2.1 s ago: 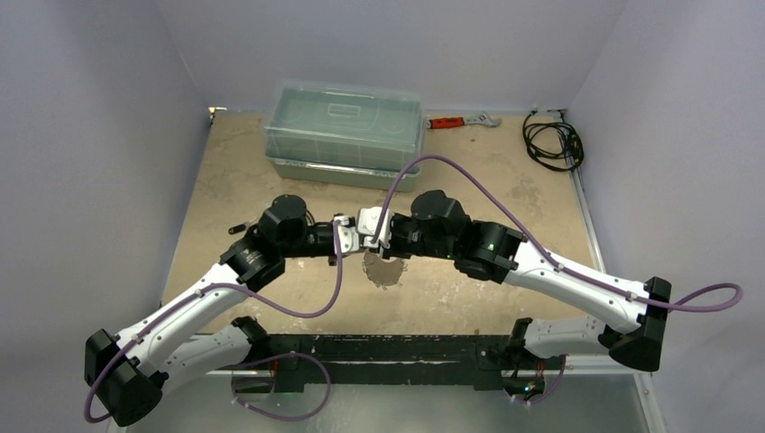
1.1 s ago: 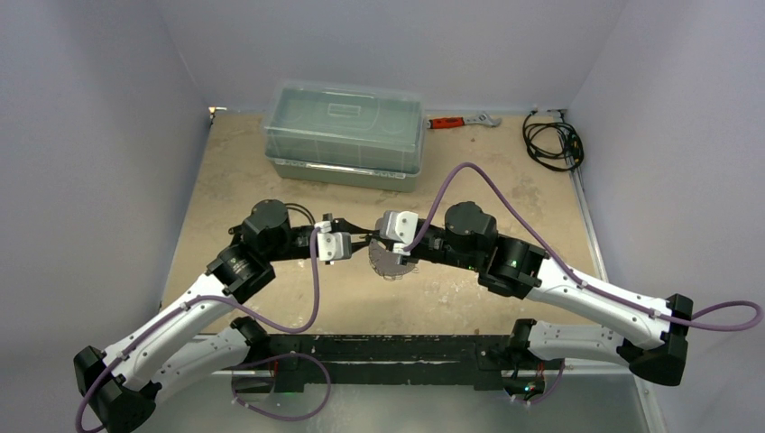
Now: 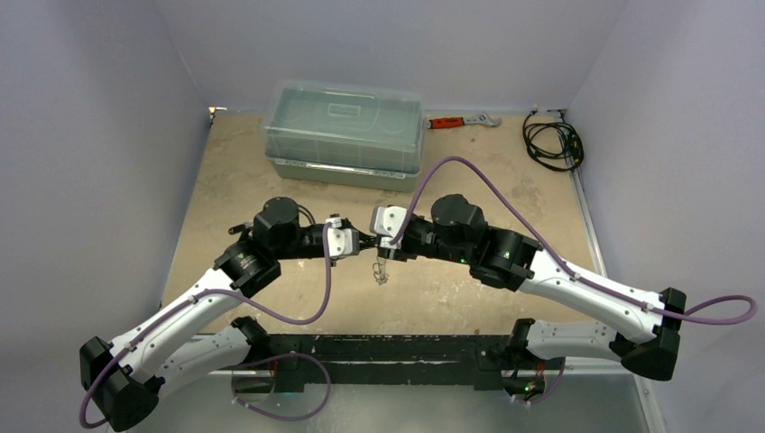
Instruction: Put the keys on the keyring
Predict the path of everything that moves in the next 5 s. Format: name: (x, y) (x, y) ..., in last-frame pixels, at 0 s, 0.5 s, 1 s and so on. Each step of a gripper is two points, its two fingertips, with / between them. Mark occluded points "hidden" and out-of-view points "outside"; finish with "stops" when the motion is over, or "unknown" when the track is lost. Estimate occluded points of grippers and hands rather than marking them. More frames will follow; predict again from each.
large metal keyring plate with small rings: (381, 257) (382, 259) (383, 258) (384, 255) (389, 251) (386, 248) (392, 242) (386, 242) (388, 242) (384, 244) (384, 253)
robot's left gripper: (378, 240)/(378, 242) (379, 241)/(379, 244) (379, 244)/(380, 246) (379, 237)/(380, 241) (384, 231)/(384, 234) (386, 228)/(387, 231) (384, 223)/(386, 236) (384, 227)/(385, 235) (383, 225)/(384, 233) (382, 230)/(382, 232) (381, 246)/(381, 248)
robot's right gripper: (369, 242)/(373, 223) (372, 241)/(374, 227) (373, 240)/(374, 240) (376, 234)/(376, 234) (383, 229)/(383, 229) (381, 227)/(381, 227) (380, 221)/(380, 221) (381, 221)/(381, 221) (377, 225)/(377, 225) (380, 228)/(381, 224) (394, 226)/(400, 207)

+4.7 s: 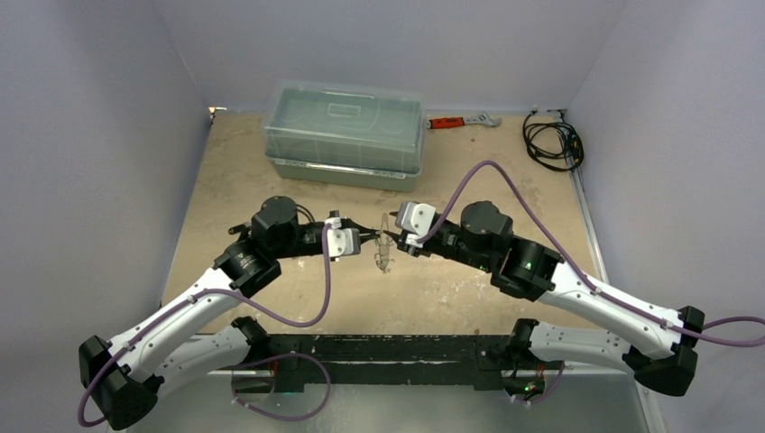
large metal keyring plate with small rings: (384, 245) (385, 259) (384, 264) (384, 264) (383, 261) (382, 256) (382, 251) stops
robot's left gripper: (380, 232)/(380, 234) (381, 249)/(381, 251) (383, 251)/(383, 253) (384, 249)/(384, 251) (383, 248)/(383, 250) (381, 243)/(381, 245) (380, 235)/(380, 239) (380, 232)/(381, 240) stops
robot's right gripper: (384, 229)/(390, 213) (391, 235)/(395, 216) (379, 248)/(380, 231) (378, 252)/(379, 239) (381, 245)/(382, 239) (379, 239)/(379, 239) (378, 231)/(379, 231) (380, 227)/(380, 227) (382, 224)/(382, 224) (375, 226)/(375, 226) (371, 225)/(371, 225)

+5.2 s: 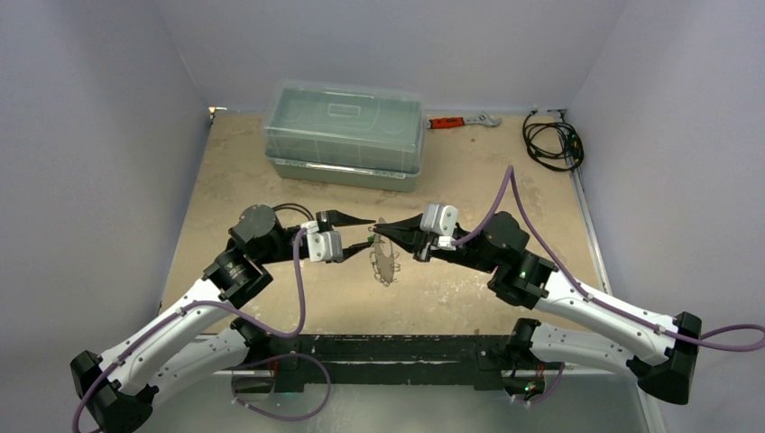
robot's left gripper: (377, 223)/(380, 240) (377, 225)/(378, 236) (372, 225)/(374, 242) (373, 225)/(375, 243) (376, 235)/(377, 238) stops
robot's right gripper: (374, 225)/(374, 225) (374, 226)/(374, 226) (377, 226)/(377, 226) (376, 231)/(376, 231) (374, 236)/(374, 236) (374, 236)/(374, 236) (380, 229)/(383, 216) (385, 230)/(389, 213) (378, 246)/(379, 233) (378, 236)/(378, 233) (378, 238)/(379, 234)

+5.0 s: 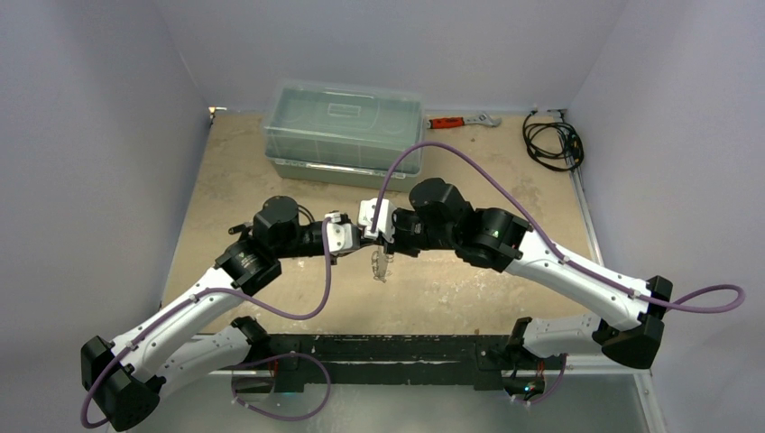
large metal keyring plate with small rings: (381, 255) (378, 251) (386, 236) (391, 238) (391, 233) (386, 234) (383, 236) (384, 233) (374, 250) (361, 256) (343, 246)
key with green tag: hidden (377, 245) (384, 232) (387, 226) (388, 225) (380, 226) (378, 225) (375, 221) (369, 229) (355, 235) (341, 225)
robot's left gripper: (378, 238)/(378, 240) (378, 238)/(378, 239) (363, 202)/(374, 242) (367, 202)/(378, 235) (378, 215)/(382, 238) (381, 221)/(384, 234) (382, 224)/(383, 229) (379, 222)/(379, 224) (365, 228)/(365, 230) (350, 241)/(351, 243) (329, 228)/(330, 230)
robot's right gripper: (378, 238)/(379, 234) (378, 237)/(378, 236) (387, 219)/(387, 219) (397, 215)/(397, 215) (392, 213)/(392, 213) (388, 214)/(388, 214) (386, 216)/(386, 216) (388, 215)/(388, 214) (379, 225)/(386, 211) (378, 221)/(396, 201) (379, 221)/(397, 203)

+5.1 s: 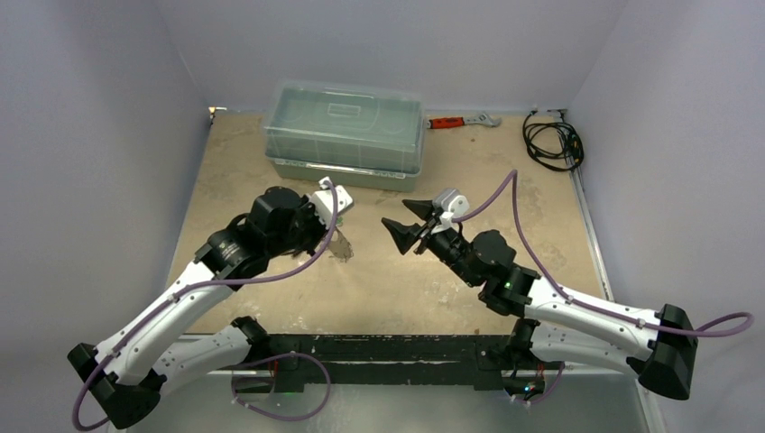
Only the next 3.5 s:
large metal keyring plate with small rings: (338, 243) (358, 242) (380, 242) (402, 242) stops
key with green tag: (338, 221) hidden hidden hidden (423, 235) (424, 234) (424, 234) hidden
robot's left gripper: (331, 225)/(332, 226) (379, 235)/(380, 236) (410, 234)/(411, 235) (437, 231)/(447, 240) (430, 208)/(447, 222) (316, 148)/(360, 164) (257, 166)/(305, 167) (263, 167)/(308, 170)
robot's right gripper: (383, 217)/(402, 200) (414, 212)/(436, 199) (429, 209)/(453, 199) (436, 208)/(462, 198) (441, 206)/(467, 193) (421, 200)/(449, 184) (378, 194)/(413, 176) (363, 186)/(398, 171)

